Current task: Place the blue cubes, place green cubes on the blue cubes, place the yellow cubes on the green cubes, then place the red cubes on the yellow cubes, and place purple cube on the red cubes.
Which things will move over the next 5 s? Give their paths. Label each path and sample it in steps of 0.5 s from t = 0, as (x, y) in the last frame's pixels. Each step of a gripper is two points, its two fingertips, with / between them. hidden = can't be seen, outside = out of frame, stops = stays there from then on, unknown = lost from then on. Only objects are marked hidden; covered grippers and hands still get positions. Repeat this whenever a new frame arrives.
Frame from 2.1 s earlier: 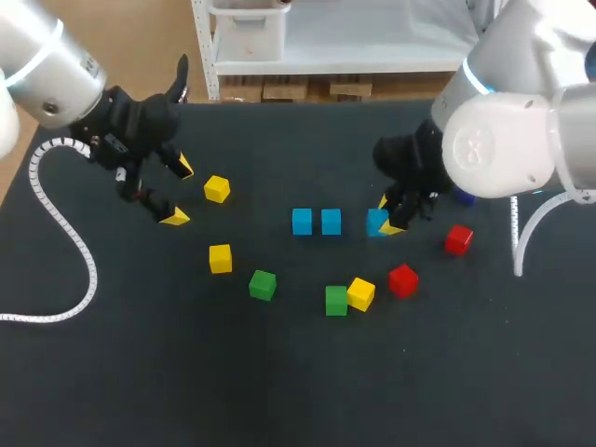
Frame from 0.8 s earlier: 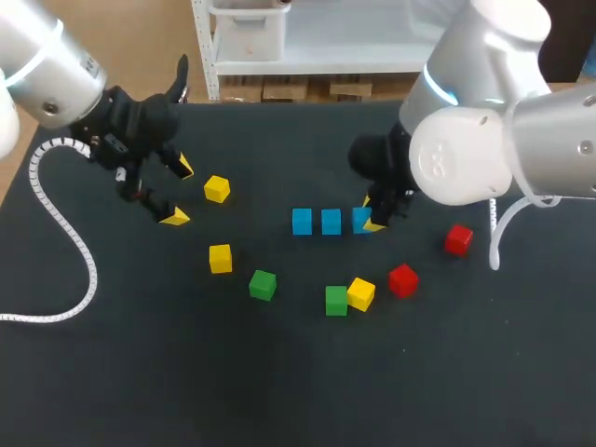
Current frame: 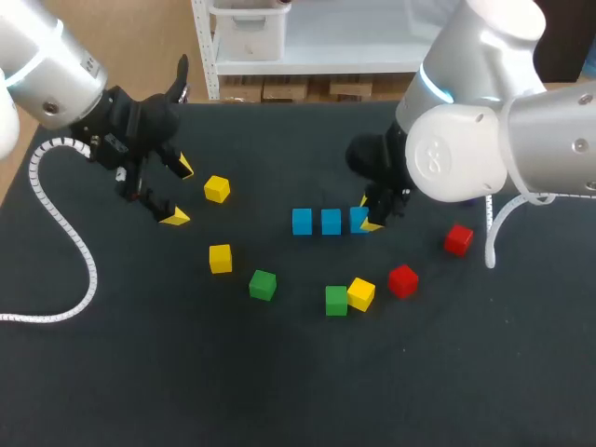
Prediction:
robot's left gripper: (188, 177)/(184, 219) (188, 177)/(184, 219) (188, 177)/(184, 219) (188, 177)/(184, 219) (188, 177)/(184, 219) (188, 177)/(184, 219) (188, 177)/(184, 219) (189, 176)/(183, 219) (212, 194)/(197, 240) (236, 210)/(222, 255) (286, 228)/(278, 275)
robot's right gripper: (366, 227)/(364, 214) (366, 230)/(364, 214) (368, 237)/(365, 199) (412, 218)/(407, 182) (469, 214)/(461, 177) (491, 226)/(481, 187) (509, 237)/(493, 198) stops

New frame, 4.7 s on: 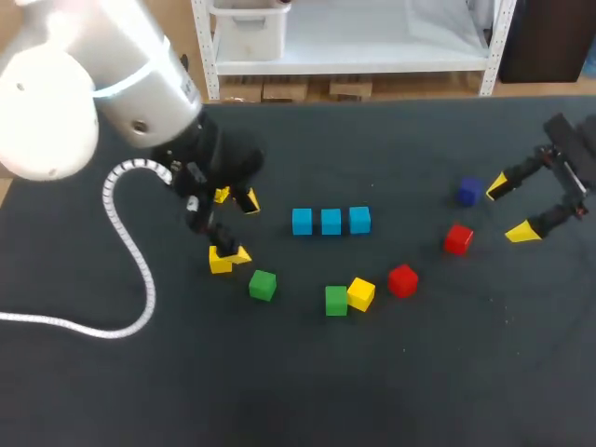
robot's left gripper: (254, 212)/(245, 258) (303, 233)/(296, 279) (322, 248)/(318, 294) (326, 272)/(327, 321) (323, 274)/(327, 322) (272, 266)/(262, 316) (237, 242)/(225, 291) (203, 224)/(187, 274) (198, 221)/(179, 270) stops
robot's right gripper: (508, 236)/(491, 197) (508, 236)/(491, 197) (508, 236)/(491, 197) (508, 236)/(491, 197) (508, 236)/(491, 197) (508, 236)/(491, 197) (508, 236)/(491, 197) (508, 236)/(491, 197) (508, 236)/(489, 197) (456, 258)/(433, 213) (386, 300)/(368, 249)

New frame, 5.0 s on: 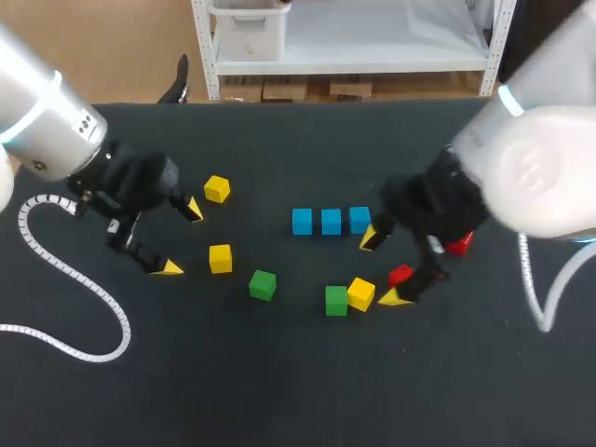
green cube: (336, 301) (336, 301) (336, 301) (343, 273) (350, 246) (357, 219) (353, 214) (350, 208) stops
robot's right gripper: (386, 300)/(368, 249) (344, 310)/(336, 263) (335, 323)/(331, 276) (336, 315)/(334, 285) (332, 280)/(329, 264) (356, 226)/(354, 210) (354, 215)/(353, 200) (351, 210)/(349, 195) (346, 211)/(345, 196) stops

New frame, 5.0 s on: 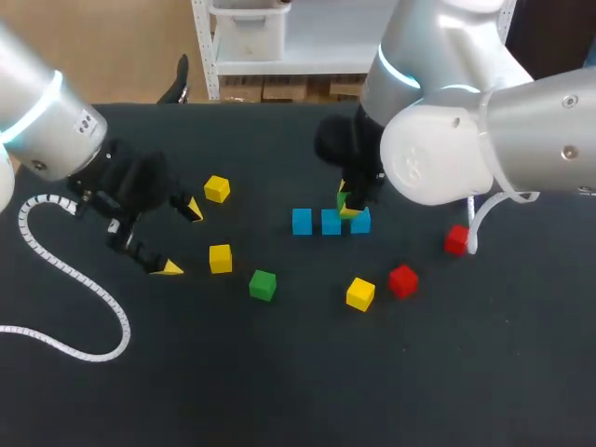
robot's left gripper: (198, 220)/(179, 269) (198, 220)/(179, 269) (198, 220)/(179, 269) (198, 220)/(179, 269) (198, 220)/(179, 269) (198, 220)/(179, 269) (198, 220)/(179, 269) (198, 220)/(179, 269) (198, 220)/(179, 269) (198, 220)/(179, 269) (222, 225)/(202, 275)
robot's right gripper: (347, 212)/(345, 197) (346, 212)/(345, 197) (346, 211)/(344, 197) (345, 212)/(344, 197) (346, 211)/(345, 197) (346, 217)/(344, 189) (364, 202)/(365, 162) (439, 199)/(433, 159) (495, 209)/(484, 168) (513, 212)/(501, 171) (513, 212)/(501, 171)

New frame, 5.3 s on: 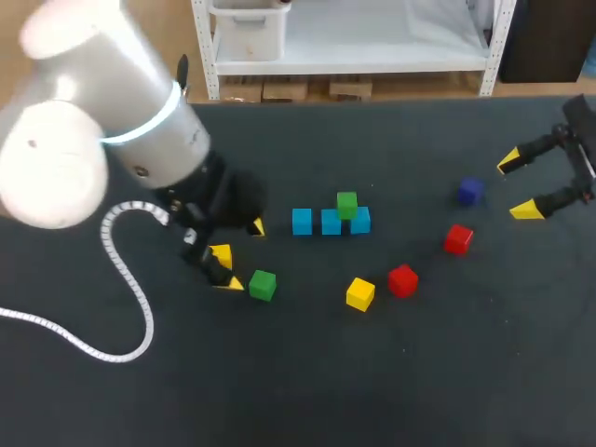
green cube: (263, 285) (263, 285) (263, 278) (264, 259) (264, 239) (282, 227) (299, 214) (316, 201) (315, 203) stops
robot's left gripper: (258, 236)/(238, 285) (272, 253)/(255, 298) (266, 263)/(251, 302) (265, 275)/(259, 290) (263, 233)/(258, 248) (271, 202)/(267, 218) (292, 200)/(290, 214) (312, 195)/(311, 209) (313, 199)/(312, 212) stops

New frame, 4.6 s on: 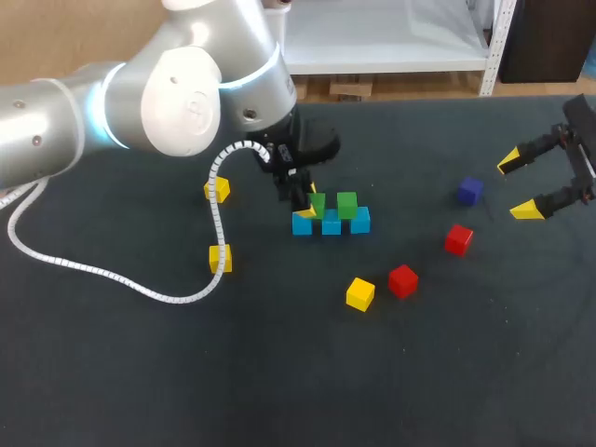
robot's left gripper: (311, 200)/(310, 213) (312, 201)/(311, 214) (311, 201)/(310, 214) (312, 201)/(310, 214) (312, 202)/(311, 215) (312, 201)/(311, 217) (313, 189)/(309, 227) (303, 190)/(299, 229) (309, 195)/(303, 234) (307, 200)/(302, 239) (309, 201)/(304, 240)

